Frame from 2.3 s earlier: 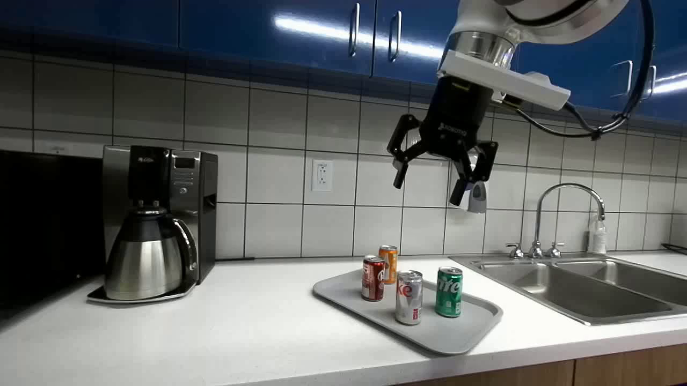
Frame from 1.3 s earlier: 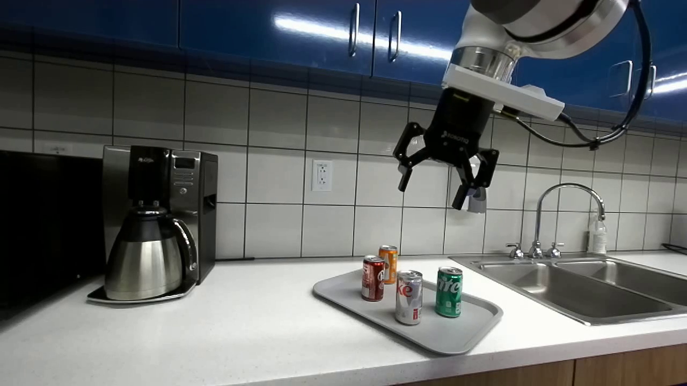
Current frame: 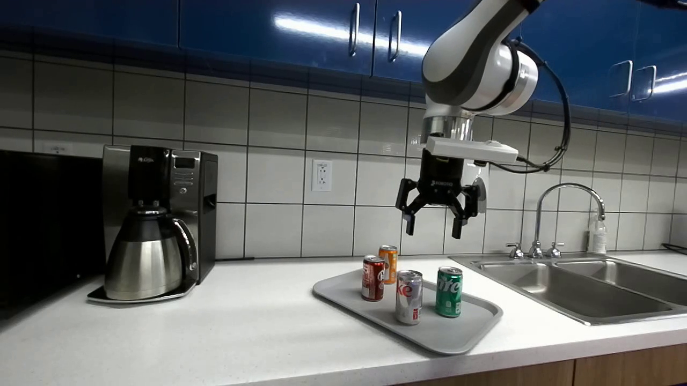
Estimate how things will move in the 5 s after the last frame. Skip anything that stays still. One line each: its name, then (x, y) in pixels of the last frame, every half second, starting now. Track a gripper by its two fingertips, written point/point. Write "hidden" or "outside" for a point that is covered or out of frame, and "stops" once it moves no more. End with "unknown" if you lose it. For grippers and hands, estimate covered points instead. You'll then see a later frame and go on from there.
silver Diet Coke can: (409, 297) (409, 297) (409, 297) (409, 297) (409, 297) (409, 297) (409, 297) (406, 297) (398, 289) (388, 279) (369, 276)
gripper: (453, 237)/(412, 235) (443, 242)/(404, 241) (435, 251)/(399, 252) (433, 265)/(397, 267) (435, 272)/(401, 276) (426, 277)/(392, 281) (420, 283)/(387, 286) (417, 285)/(393, 288) (416, 286)/(394, 288) (400, 270)/(378, 271) (380, 259)/(357, 261)

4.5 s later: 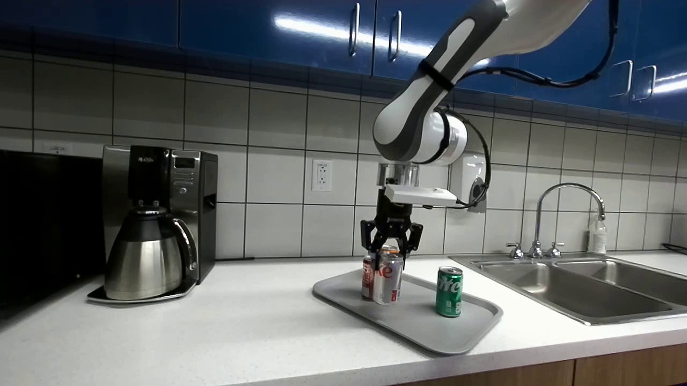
silver Diet Coke can: (388, 279) (368, 276) (355, 284) (349, 295) (350, 302) (350, 309) stops
gripper: (399, 268)/(376, 269) (379, 259)/(356, 261) (363, 271)/(340, 273) (360, 286)/(338, 290) (361, 294)/(338, 298) (364, 282)/(330, 288) (366, 258)/(333, 261) (404, 235)/(373, 235) (435, 233)/(404, 234) (460, 240)/(428, 242) (476, 245)/(443, 247)

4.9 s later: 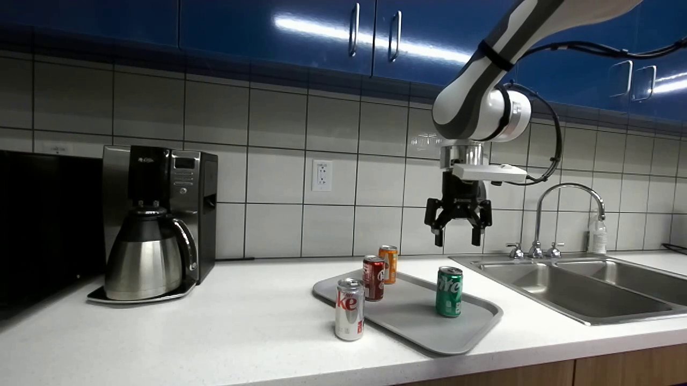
green Sprite can: (449, 292) (449, 292) (449, 292) (449, 292) (449, 292) (449, 292) (448, 292) (446, 291) (442, 282) (457, 272) (477, 267)
gripper: (474, 245)/(441, 246) (478, 253)/(446, 255) (477, 266)/(445, 269) (474, 272)/(442, 275) (468, 274)/(437, 277) (464, 281)/(433, 284) (463, 285)/(432, 289) (457, 288)/(436, 291) (453, 280)/(432, 282) (459, 265)/(438, 267) (484, 260)/(463, 261)

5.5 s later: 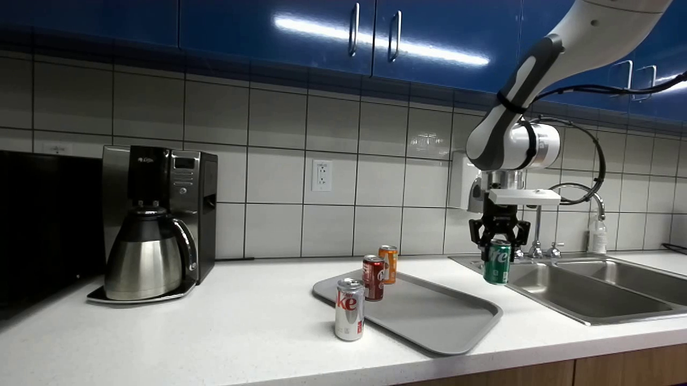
green Sprite can: (497, 263) (509, 276) (521, 288) stops
gripper: (509, 261)/(487, 261) (528, 272)/(505, 272) (533, 287)/(510, 287) (533, 288)/(507, 289) (519, 268)/(487, 269) (494, 241)/(465, 242) (471, 236)/(443, 237) (452, 236)/(425, 237) (434, 238)/(408, 238) (415, 237)/(390, 238) (405, 244)/(379, 244)

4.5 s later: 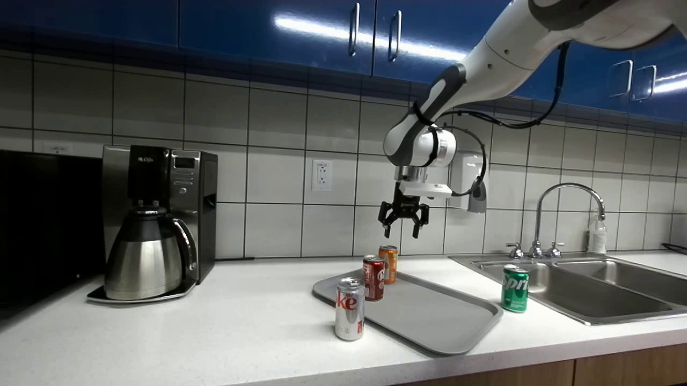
orange soda can: (388, 265) (388, 265) (388, 265) (388, 265) (387, 264) (386, 254) (385, 244) (400, 234) (421, 234) (434, 240) (443, 247)
gripper: (414, 237)/(389, 238) (404, 244)/(379, 245) (401, 251)/(375, 252) (401, 257)/(375, 258) (398, 261)/(378, 262) (396, 261)/(379, 262) (394, 243)/(378, 243) (410, 232)/(393, 232) (431, 232)/(415, 232) (447, 238)/(430, 239) (453, 245)/(436, 245)

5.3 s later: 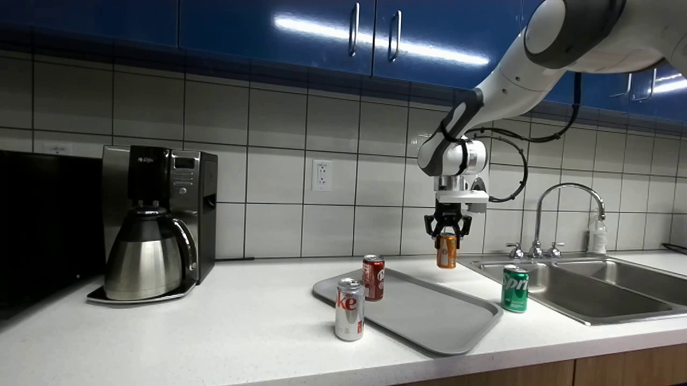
orange soda can: (447, 251) (452, 259) (452, 267) stops
gripper: (456, 248)/(439, 249) (462, 257)/(444, 257) (462, 264)/(444, 264) (461, 257)/(435, 257) (455, 233)/(429, 232) (446, 230)/(420, 229) (426, 234)/(400, 233) (409, 233)/(383, 233) (400, 237)/(372, 236) (396, 245)/(367, 244) (395, 252)/(366, 251)

